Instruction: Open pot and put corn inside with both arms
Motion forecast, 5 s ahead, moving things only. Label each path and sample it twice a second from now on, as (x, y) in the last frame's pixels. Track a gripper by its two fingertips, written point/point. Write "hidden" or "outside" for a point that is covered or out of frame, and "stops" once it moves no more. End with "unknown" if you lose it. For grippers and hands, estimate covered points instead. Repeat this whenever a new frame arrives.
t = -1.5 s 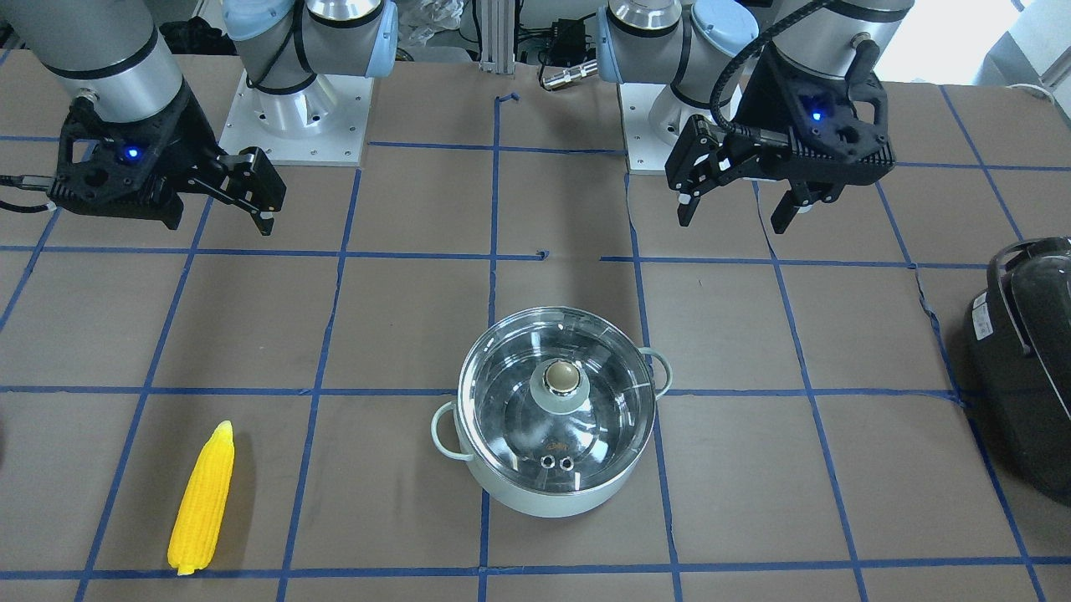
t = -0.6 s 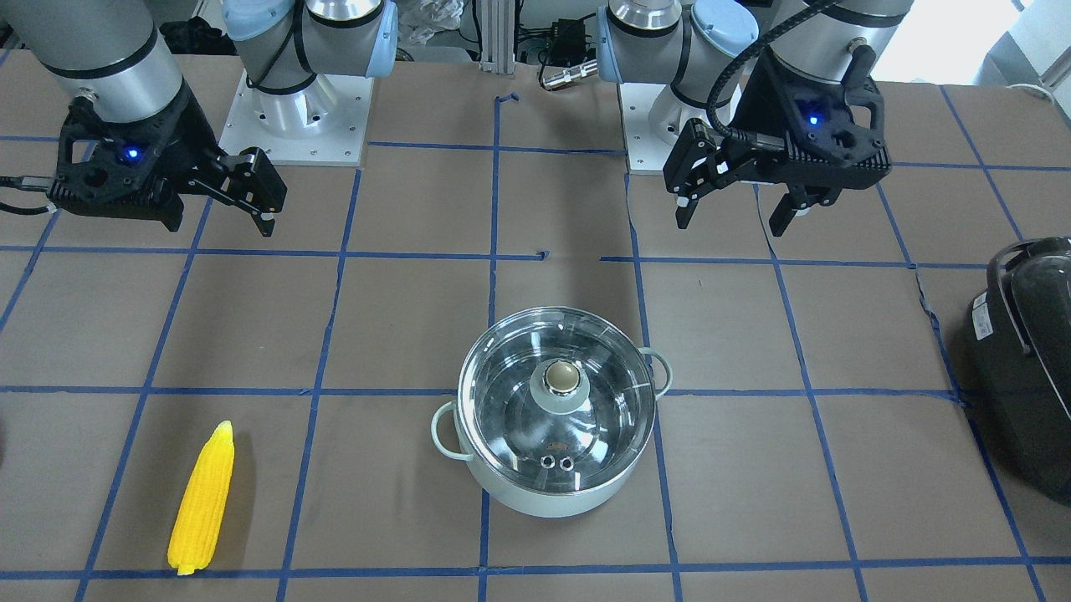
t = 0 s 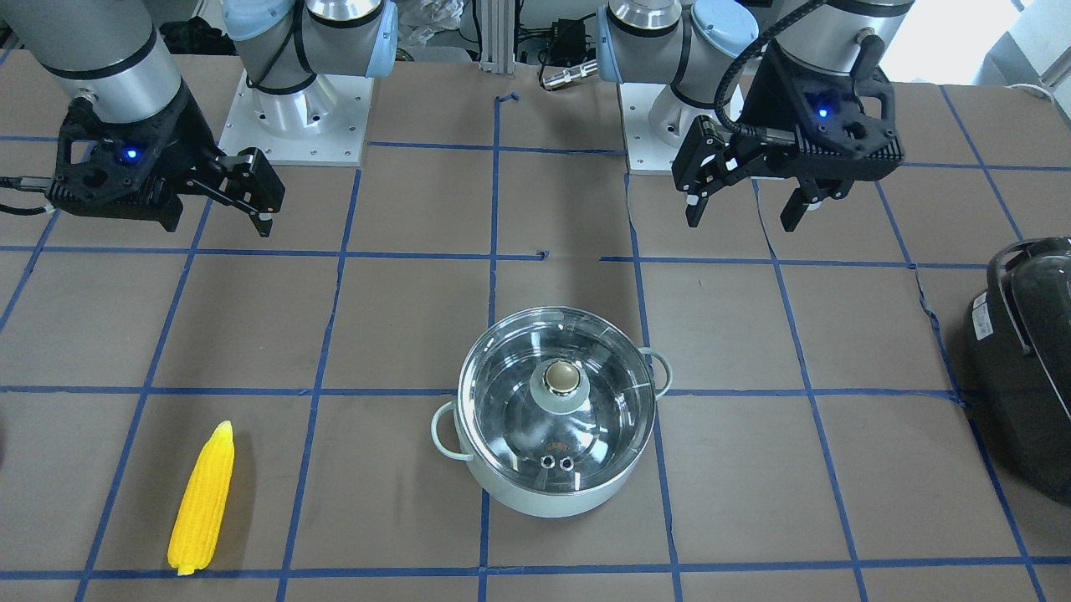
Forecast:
robot's left gripper: (779, 227)/(693, 223) (783, 227)/(695, 223) (784, 234)/(696, 229) (784, 235)/(696, 230) (783, 236)/(696, 231) (776, 263)/(689, 258) (693, 354)/(607, 349) (615, 398)/(536, 394) (585, 390)/(511, 384) (584, 380)/(516, 373) (588, 383)/(520, 376)
robot's right gripper: (264, 229)/(179, 224) (264, 228)/(178, 223) (264, 228)/(178, 222) (267, 227)/(181, 223) (268, 228)/(182, 223) (265, 227)/(179, 222) (267, 227)/(182, 222) (248, 290)/(163, 282) (210, 398)/(132, 387) (213, 468)/(142, 459) (222, 488)/(152, 487)

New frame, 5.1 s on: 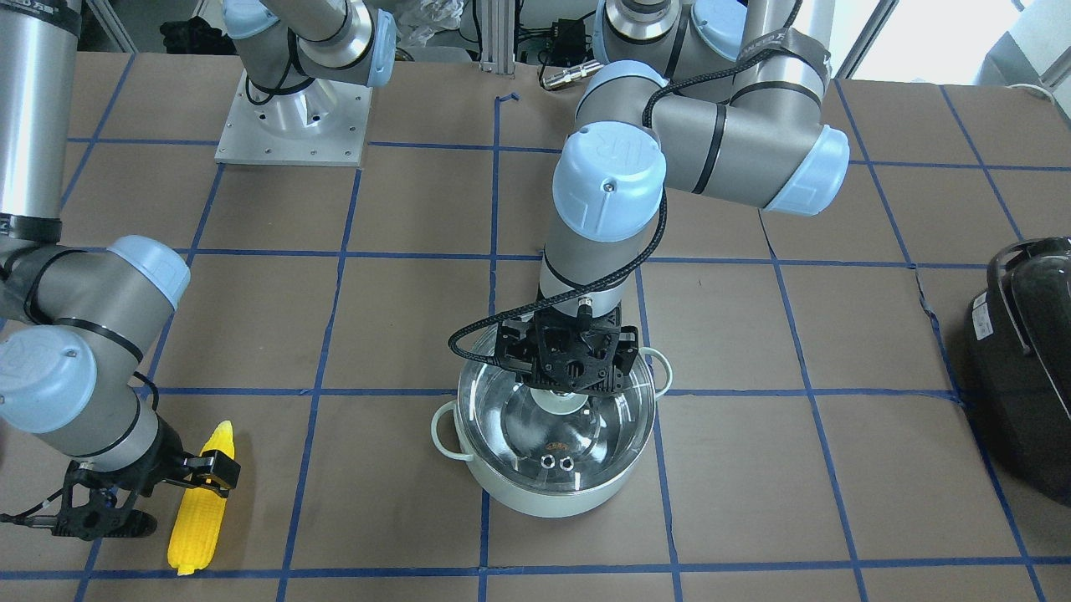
yellow corn cob: (203, 498) (201, 499) (200, 500) (258, 486) (371, 459) (484, 432) (542, 419) (541, 422) (541, 425) (540, 420) (539, 415)
glass pot lid with knob: (556, 396) (566, 395) (576, 394) (624, 397) (707, 404) (790, 411) (832, 415) stops
robot's left gripper: (588, 383)/(520, 376) (581, 385)/(527, 379) (583, 383)/(544, 379) (702, 364)/(658, 361) (848, 383)/(809, 382) (871, 405)/(837, 404) (858, 406)/(826, 404) (857, 407)/(826, 405) (853, 408)/(823, 406) (865, 408)/(820, 405) (873, 404)/(810, 400)
robot's right gripper: (223, 492)/(153, 490) (233, 503)/(166, 500) (224, 507)/(181, 505) (208, 510)/(174, 508) (325, 464)/(290, 460) (520, 402)/(492, 397) (567, 399)/(541, 394) (561, 401)/(536, 398) (559, 407)/(522, 403) (572, 394)/(501, 386) (459, 353)/(378, 333)

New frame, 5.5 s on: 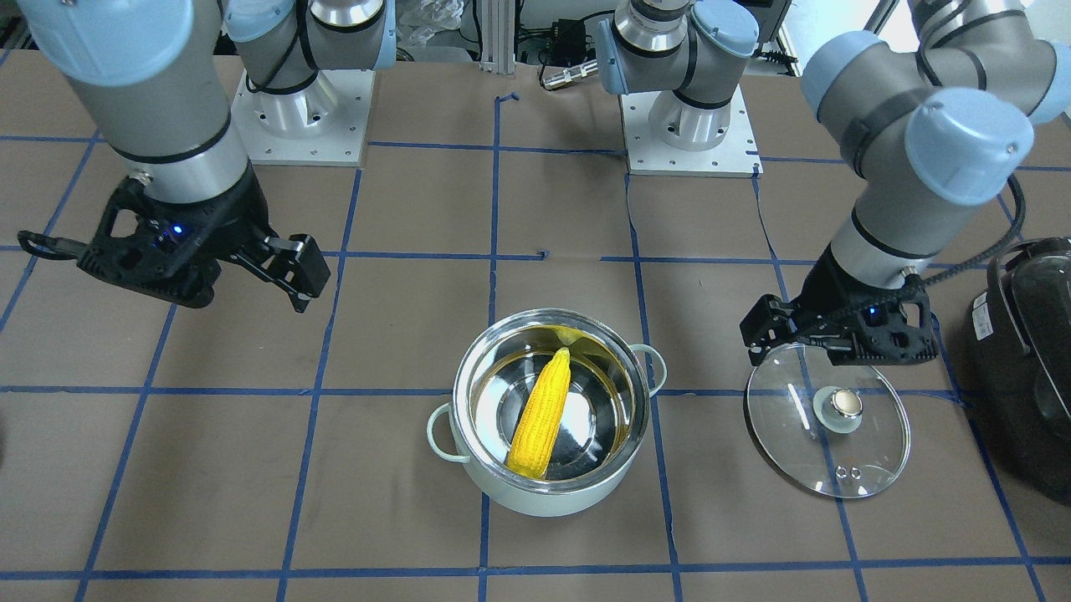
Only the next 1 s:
robot's left gripper: (827, 361)/(754, 361) (769, 269)/(687, 266) (767, 239)/(684, 235)
robot's right gripper: (302, 301)/(219, 277) (287, 245)/(205, 228) (291, 227)/(205, 219)

